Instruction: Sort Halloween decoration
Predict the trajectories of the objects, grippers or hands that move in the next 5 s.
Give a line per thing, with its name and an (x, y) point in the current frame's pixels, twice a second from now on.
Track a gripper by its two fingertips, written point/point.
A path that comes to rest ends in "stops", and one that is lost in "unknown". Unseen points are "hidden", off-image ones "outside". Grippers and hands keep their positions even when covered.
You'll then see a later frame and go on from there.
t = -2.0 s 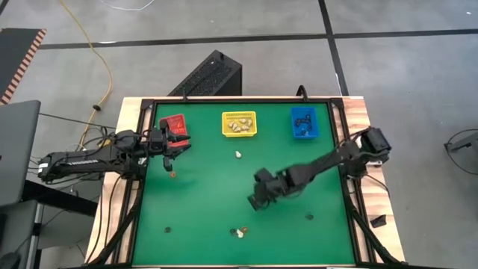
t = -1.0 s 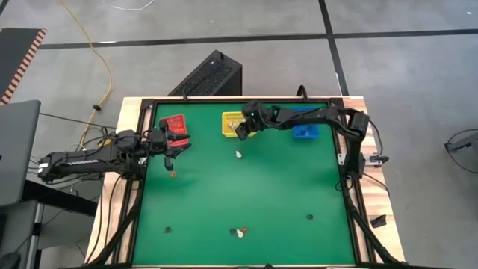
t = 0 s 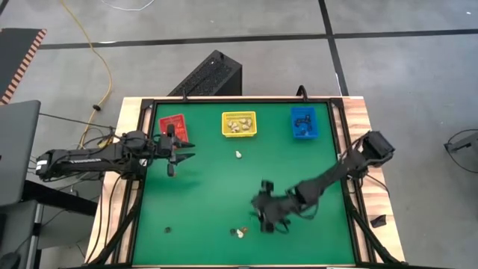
orange pumpkin figurine: (244, 229) (244, 229) (244, 229) (244, 229) (244, 229) (243, 228) (238, 220) (232, 206) (214, 183) (179, 145) (179, 140)
robot's left gripper: (195, 147)/(195, 154) (196, 148)/(196, 155) (196, 148)/(196, 155) (196, 148)/(196, 155) (196, 148)/(196, 155) (196, 148)/(196, 155) (196, 148)/(196, 155) (196, 148)/(196, 155) (196, 146)/(196, 153) (184, 134)/(186, 141) (183, 135)/(185, 142)
robot's right gripper: (249, 212)/(250, 202) (242, 234)/(241, 223) (245, 233)/(244, 224) (244, 231)/(243, 224) (243, 233)/(242, 221) (242, 234)/(240, 222) (244, 236)/(243, 227) (242, 229)/(241, 223) (209, 177)/(209, 173) (174, 146)/(175, 143) (174, 136)/(176, 130)

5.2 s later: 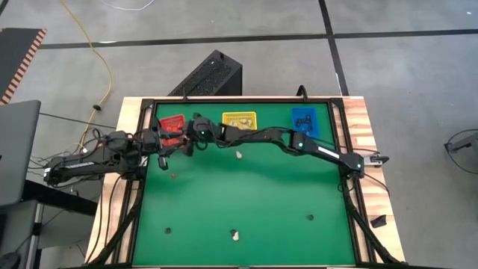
orange pumpkin figurine: (173, 174) hidden hidden hidden hidden hidden hidden hidden hidden hidden (171, 128)
robot's left gripper: (184, 135)/(185, 142) (185, 152)/(185, 159) (184, 169)/(185, 174) (172, 171)/(175, 177) (173, 173)/(176, 178) (173, 175)/(175, 178) (181, 158)/(183, 162) (170, 130)/(173, 134) (185, 141)/(188, 147) (233, 164)/(233, 173) (245, 152)/(244, 161)
robot's right gripper: (175, 137)/(179, 129) (226, 140)/(228, 130) (251, 157)/(253, 148) (258, 177)/(259, 167) (258, 178)/(259, 169) (260, 179)/(261, 169) (263, 181)/(264, 171) (263, 181)/(264, 171) (264, 181)/(265, 171) (264, 182)/(265, 172) (268, 184)/(269, 175)

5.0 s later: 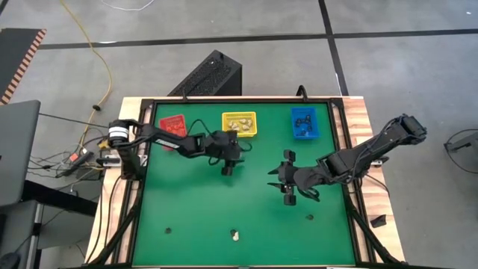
white ghost figurine: hidden hidden hidden (242, 152) (238, 127) (237, 121) stops
robot's left gripper: (245, 152)/(244, 161) (243, 153)/(242, 161) (242, 154)/(241, 160) (244, 153)/(244, 157) (239, 123)/(240, 127) (237, 118)/(239, 124) (219, 117)/(221, 125) (202, 131)/(204, 140) (191, 167)/(191, 176) (179, 224)/(176, 233) (172, 228)/(170, 237)
robot's right gripper: (268, 184)/(269, 175) (268, 184)/(268, 175) (268, 184)/(268, 175) (268, 184)/(268, 175) (266, 182)/(267, 172) (262, 167)/(265, 158) (266, 131)/(267, 130) (257, 120)/(257, 120) (262, 120)/(262, 120) (252, 159)/(252, 159) (250, 160)/(250, 160)

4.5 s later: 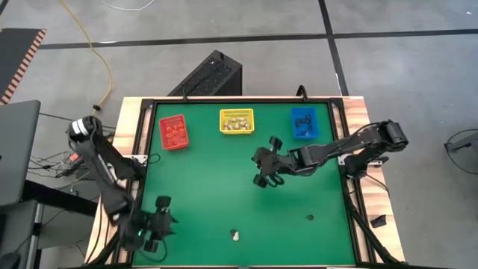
small black figurine: hidden (168, 230) hidden hidden (235, 176) (263, 153) (302, 122) (307, 120) stops
robot's left gripper: (179, 224)/(176, 233) (172, 228)/(170, 237) (170, 226)/(168, 234) (172, 227)/(170, 231) (217, 201)/(216, 205) (270, 140)/(271, 144) (303, 120)/(304, 124) (304, 117)/(306, 123) (270, 105)/(271, 114) (221, 123)/(222, 134) (207, 169)/(205, 180)
robot's right gripper: (252, 159)/(252, 159) (250, 160)/(250, 160) (250, 159)/(250, 159) (250, 161)/(250, 160) (267, 160)/(267, 159) (291, 143)/(291, 142) (292, 141)/(293, 140) (293, 139)/(293, 139) (291, 153)/(291, 153) (255, 213)/(255, 212) (234, 237)/(231, 227)

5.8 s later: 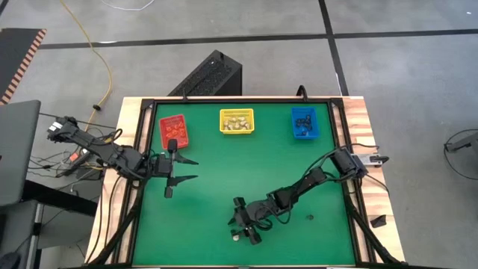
small black figurine: (233, 232) (232, 225) (231, 222) (231, 221) hidden hidden hidden hidden (302, 123) stops
robot's left gripper: (198, 165)/(198, 176) (198, 165)/(198, 176) (199, 165)/(198, 176) (199, 165)/(198, 176) (199, 165)/(198, 176) (199, 165)/(199, 176) (205, 159)/(205, 169) stops
robot's right gripper: (232, 235)/(228, 224) (233, 233)/(230, 222) (230, 227)/(227, 216) (230, 226)/(227, 218) (239, 208)/(238, 203) (278, 150)/(280, 146) (301, 128)/(307, 125) (294, 133)/(306, 128) (287, 189)/(298, 184) (297, 213)/(310, 207) (297, 217)/(310, 211)

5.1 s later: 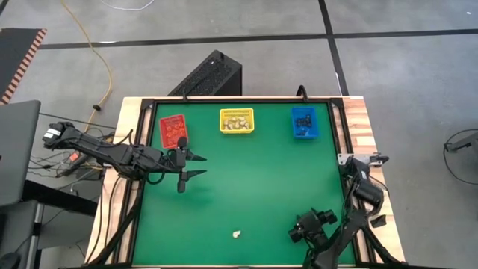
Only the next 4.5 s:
white ghost figurine: (237, 234) (237, 234) (237, 234) (236, 234) (230, 217) (228, 157) (230, 124) stops
robot's left gripper: (207, 161)/(207, 171) (207, 164)/(206, 174) (207, 166)/(206, 176) (207, 166)/(206, 176) (207, 166)/(206, 176) (207, 166)/(206, 176) (207, 166)/(206, 176) (207, 166)/(206, 176) (207, 172)/(205, 182) (207, 176)/(203, 187)
robot's right gripper: (298, 213)/(311, 207) (253, 245)/(256, 229) (236, 241)/(234, 226) (232, 246)/(228, 232) (231, 234)/(229, 229) (218, 150)/(218, 145) (229, 121)/(231, 117) (230, 122)/(236, 113) (262, 179)/(268, 167) (298, 226)/(306, 217)

